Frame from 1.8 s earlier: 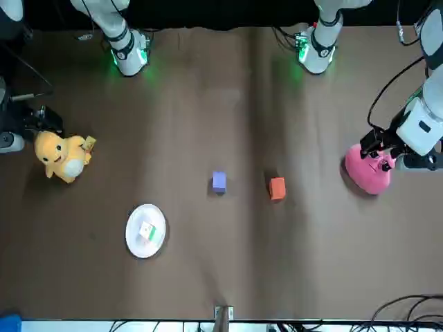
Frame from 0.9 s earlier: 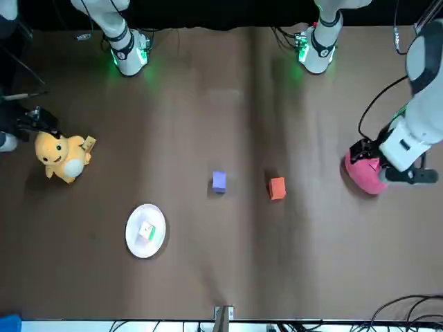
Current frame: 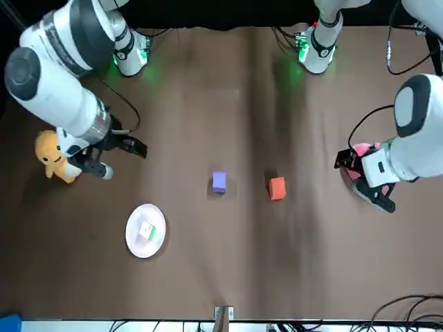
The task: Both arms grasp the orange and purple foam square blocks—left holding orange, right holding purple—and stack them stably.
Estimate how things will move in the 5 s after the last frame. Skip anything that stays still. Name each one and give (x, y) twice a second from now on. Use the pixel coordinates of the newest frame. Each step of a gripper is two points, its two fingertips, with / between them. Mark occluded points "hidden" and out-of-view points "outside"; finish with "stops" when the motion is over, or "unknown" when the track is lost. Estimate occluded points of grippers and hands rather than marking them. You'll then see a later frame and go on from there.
left gripper: (144, 158)/(146, 150) (179, 171)/(184, 165) (203, 187)/(206, 177) (207, 190)/(211, 176) (212, 193)/(216, 176) (215, 196)/(219, 174) (215, 199)/(220, 172) (215, 196)/(220, 175) (214, 197)/(218, 175) (214, 194)/(219, 172) (217, 189)/(222, 167)
right gripper: (335, 166)/(345, 173) (333, 167)/(347, 192) (322, 171)/(325, 203) (312, 173)/(314, 205) (302, 176)/(302, 207) (293, 177)/(292, 206) (285, 173)/(284, 201) (279, 169)/(279, 196) (275, 172)/(276, 198) stops

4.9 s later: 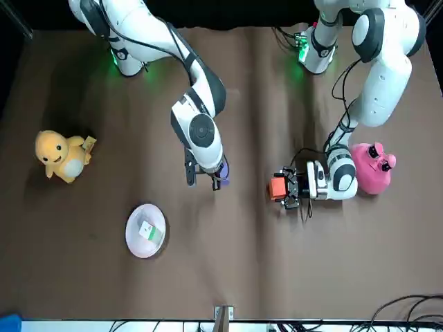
purple foam block: (222, 174) (222, 174) (223, 173) (224, 173) (224, 172) (225, 170) (228, 167) (231, 166) (230, 167) (225, 173) (227, 174)
orange foam block: (278, 188) (276, 189) (275, 189) (270, 189) (252, 184) (235, 180) (229, 180) stops
left gripper: (217, 189)/(222, 167) (218, 188)/(222, 166) (218, 188)/(223, 166) (219, 187)/(224, 165) (220, 187)/(225, 165) (223, 185)/(226, 163) (227, 180)/(228, 159) (228, 180)/(231, 159) (225, 181)/(230, 160) (220, 186)/(226, 166) (221, 187)/(227, 167)
right gripper: (274, 175)/(275, 201) (274, 176)/(273, 200) (274, 177)/(272, 199) (270, 177)/(267, 198) (253, 173)/(248, 193) (236, 169)/(231, 189) (230, 169)/(225, 187) stops

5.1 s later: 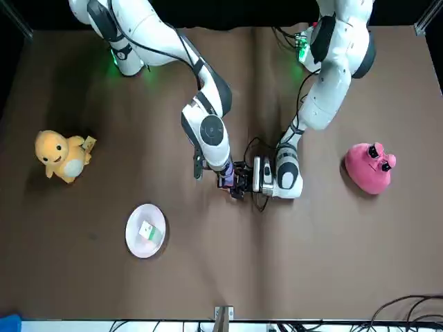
right gripper: (228, 169)/(223, 187) (228, 169)/(223, 187) (228, 169)/(223, 187) (228, 169)/(223, 187) (228, 169)/(223, 187) (228, 169)/(223, 187) (228, 169)/(223, 188) (227, 168)/(224, 191) (227, 167)/(226, 194) (228, 168)/(227, 195) (237, 175)/(236, 201)

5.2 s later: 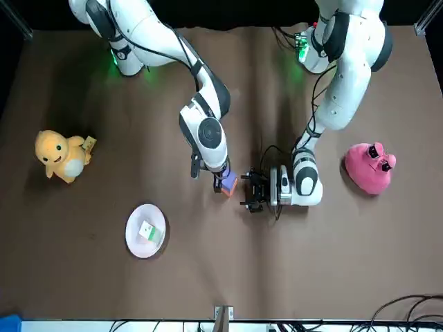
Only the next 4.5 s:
left gripper: (217, 192)/(224, 165) (205, 198)/(211, 173) (192, 203)/(197, 196) (139, 184)/(144, 176) (85, 164)/(90, 157) (46, 145)/(49, 138) (36, 131)/(40, 125) (38, 129)/(42, 123) (41, 126)/(45, 120) (44, 125)/(47, 119)
right gripper: (241, 177)/(240, 203) (246, 176)/(244, 203) (257, 176)/(254, 205) (272, 175)/(270, 194) (286, 174)/(287, 183) (307, 170)/(308, 174) (334, 162)/(336, 168) (349, 154)/(351, 160) (358, 146)/(359, 152) (361, 142)/(362, 148)

